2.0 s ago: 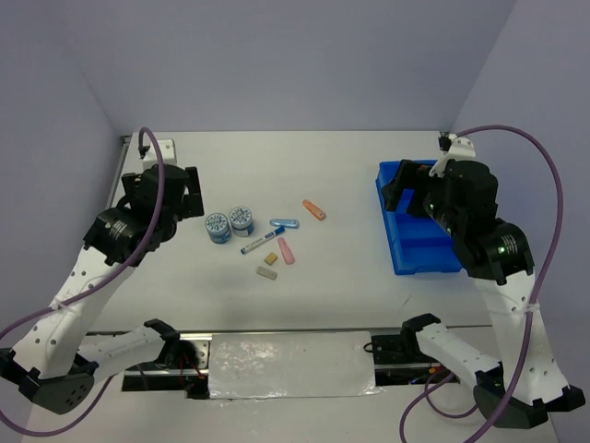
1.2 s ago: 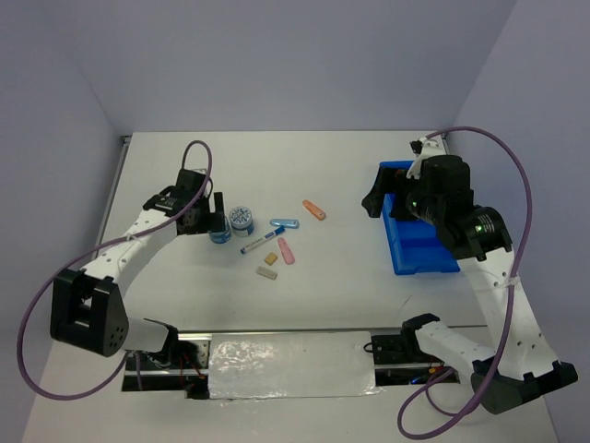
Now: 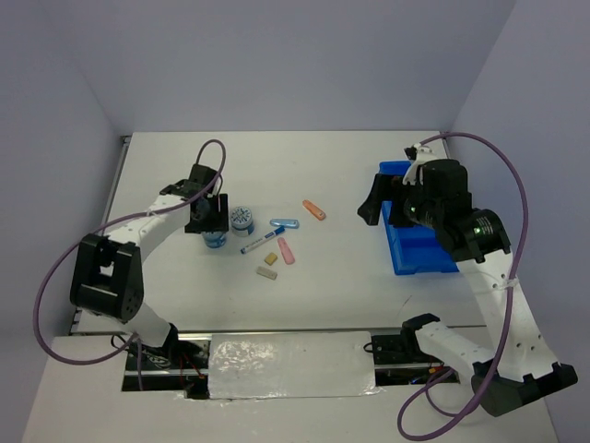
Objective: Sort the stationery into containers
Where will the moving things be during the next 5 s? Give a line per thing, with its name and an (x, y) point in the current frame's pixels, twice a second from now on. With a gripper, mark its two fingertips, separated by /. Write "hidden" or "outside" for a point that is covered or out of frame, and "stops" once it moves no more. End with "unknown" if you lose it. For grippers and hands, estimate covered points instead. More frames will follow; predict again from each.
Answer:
blue jar with patterned lid: (214, 234) (242, 226) (285, 240) (310, 230) (381, 218) (418, 228) (418, 246) (424, 249) stops
robot's left gripper: (200, 232)/(225, 230) (227, 221)/(250, 225) (270, 229)/(286, 247) (292, 215)/(307, 234) (373, 206)/(389, 222) (405, 217)/(421, 231) (404, 235)/(420, 251) (402, 228)/(422, 248) (258, 139)/(290, 134) (125, 236)/(158, 218) (130, 246)/(165, 231)
robot's right gripper: (359, 208)/(391, 209) (331, 202)/(356, 211) (302, 208)/(324, 224) (346, 192)/(376, 208) (429, 207)/(455, 232) (439, 220)/(464, 244) (439, 216)/(467, 238) (429, 217)/(459, 237) (368, 199)/(399, 211) (230, 195)/(259, 189) (223, 223)/(250, 211)

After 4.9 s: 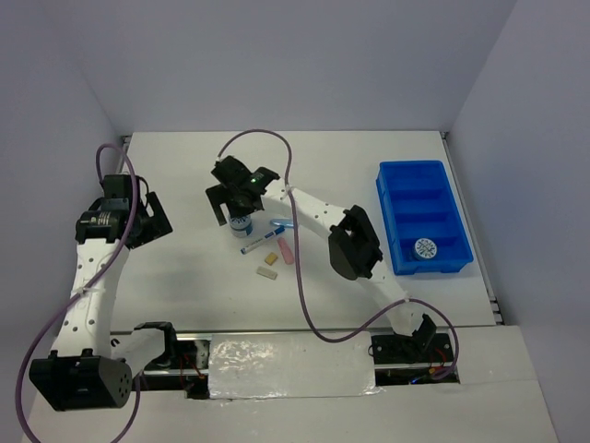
blue jar with patterned lid: (241, 223) (238, 224) (257, 214) (398, 177) (436, 225) (447, 239) (448, 245) stops
orange highlighter: hidden hidden (314, 209) (314, 209) (314, 209) (314, 209) (314, 209) (314, 209) (314, 209) (313, 212) (324, 221)
robot's left gripper: (129, 246)/(164, 231) (137, 246)/(171, 232) (141, 245)/(175, 231) (162, 245)/(195, 235) (180, 248)/(211, 242) (183, 248)/(215, 242) (187, 249)/(218, 244) (187, 247)/(218, 241) (183, 238)/(215, 231) (177, 245)/(210, 239) (178, 245)/(210, 240)
robot's right gripper: (224, 221)/(251, 209) (227, 224)/(246, 215) (249, 209)/(270, 202) (446, 210)/(468, 227) (444, 225)/(465, 241) (446, 228)/(468, 243) (440, 228)/(467, 247) (404, 190)/(437, 201) (308, 210)/(327, 202) (303, 211)/(316, 205) (317, 215)/(324, 213)

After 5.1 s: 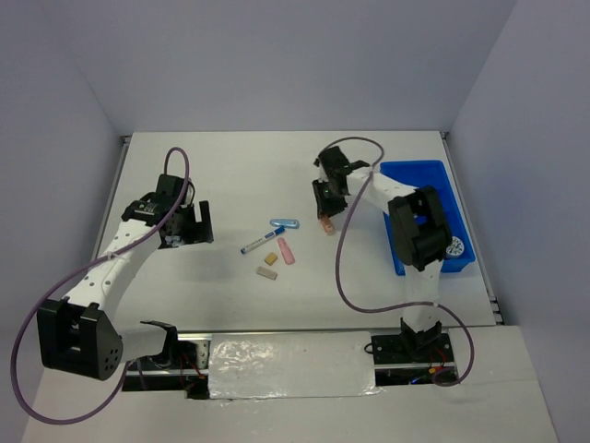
orange highlighter: (326, 222) (411, 184) (419, 219) (421, 235) hidden (421, 235) stops
pink highlighter: (286, 251) (286, 251) (286, 251) (286, 251) (286, 251) (286, 251) (286, 251) (341, 222) (407, 203) (423, 223) (426, 228)
robot's right gripper: (322, 215)/(329, 214) (418, 179)/(425, 186) (422, 212)/(429, 221) (384, 176)/(403, 186) (286, 221)/(304, 216) (277, 246)/(292, 241) (282, 255)/(295, 250) (312, 240)/(321, 239) (419, 205)/(424, 213) (421, 209)/(430, 225) (302, 176)/(318, 169)

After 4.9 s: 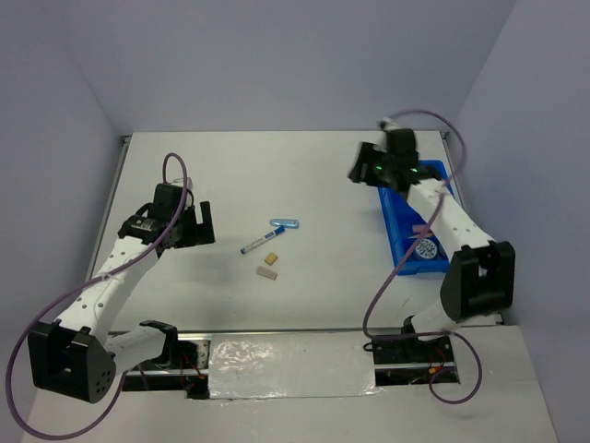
light blue highlighter: (285, 223) (285, 223) (284, 224) (285, 220) (369, 193) (420, 200) (417, 221) (411, 224) hidden (408, 225) (408, 225)
robot's left gripper: (180, 241)/(213, 237) (179, 241)/(211, 236) (179, 239)/(211, 234) (179, 239)/(212, 234) (180, 239)/(212, 234) (180, 239)/(212, 234) (198, 239)/(228, 238) (225, 218)/(254, 224) (199, 222)/(230, 220) (169, 234)/(202, 224) (166, 240)/(200, 232)
robot's right gripper: (349, 175)/(366, 178) (290, 218)/(301, 206) (288, 226)/(297, 213) (292, 226)/(296, 220) (344, 199)/(352, 198) (417, 214)/(422, 222) (413, 212)/(419, 225) (403, 199)/(414, 216) (288, 213)/(319, 213) (248, 230)/(274, 241) (259, 238)/(268, 245)

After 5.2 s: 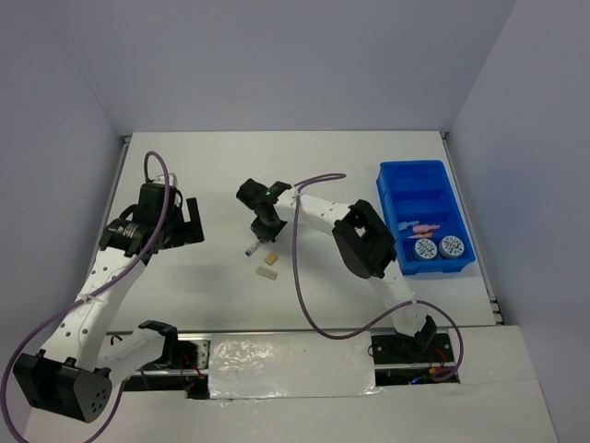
white marker with blue cap: (264, 239) (392, 172) (421, 200) (422, 198) (415, 203) hidden hidden hidden hidden hidden hidden
small tan eraser: (271, 258) (271, 258) (271, 258) (271, 258) (271, 258) (271, 258) (272, 258) (278, 253) (315, 223) (317, 224) (320, 230)
robot's left gripper: (165, 239)/(200, 233) (174, 239)/(207, 235) (201, 239)/(233, 240) (203, 237)/(235, 237) (213, 244)/(244, 243) (251, 247)/(275, 251) (262, 256)/(278, 261) (274, 252)/(281, 255) (313, 225)/(318, 229) (315, 224)/(319, 230) (317, 230)/(321, 235)
robot's right gripper: (265, 239)/(265, 239) (377, 170)/(378, 173) (416, 203)/(417, 206) (417, 191)/(422, 206) (365, 159)/(385, 170) (337, 208)/(358, 211) (346, 216)/(367, 218) (340, 219)/(361, 224) (319, 218)/(334, 229) (321, 217)/(333, 228) (323, 208)/(335, 217)

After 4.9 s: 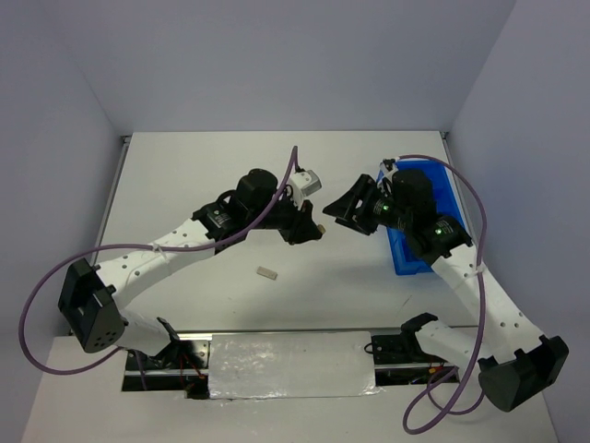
small tan eraser: (320, 230) (320, 230) (320, 231) (318, 230) (326, 221) (404, 167) (404, 181) (398, 185) (392, 186) stops
grey rectangular eraser: (266, 273) (266, 273) (266, 273) (266, 273) (266, 273) (266, 273) (266, 273) (266, 273) (266, 273) hidden (381, 154)
robot's left gripper: (317, 230)/(321, 235) (317, 230)/(321, 235) (315, 231)/(320, 236) (313, 229)/(317, 235) (297, 211)/(319, 232) (244, 216)/(277, 220) (219, 223)/(253, 224) (177, 222)/(211, 212) (141, 224)/(173, 205) (142, 233)/(174, 216) (160, 232)/(190, 218)
robot's right gripper: (324, 208)/(336, 218) (310, 219)/(322, 225) (312, 225)/(321, 229) (314, 228)/(318, 230) (322, 217)/(325, 219) (410, 162)/(413, 165) (416, 152)/(423, 160) (349, 162)/(365, 165) (267, 272)/(276, 256) (265, 277)/(269, 269) (331, 177)/(336, 177)

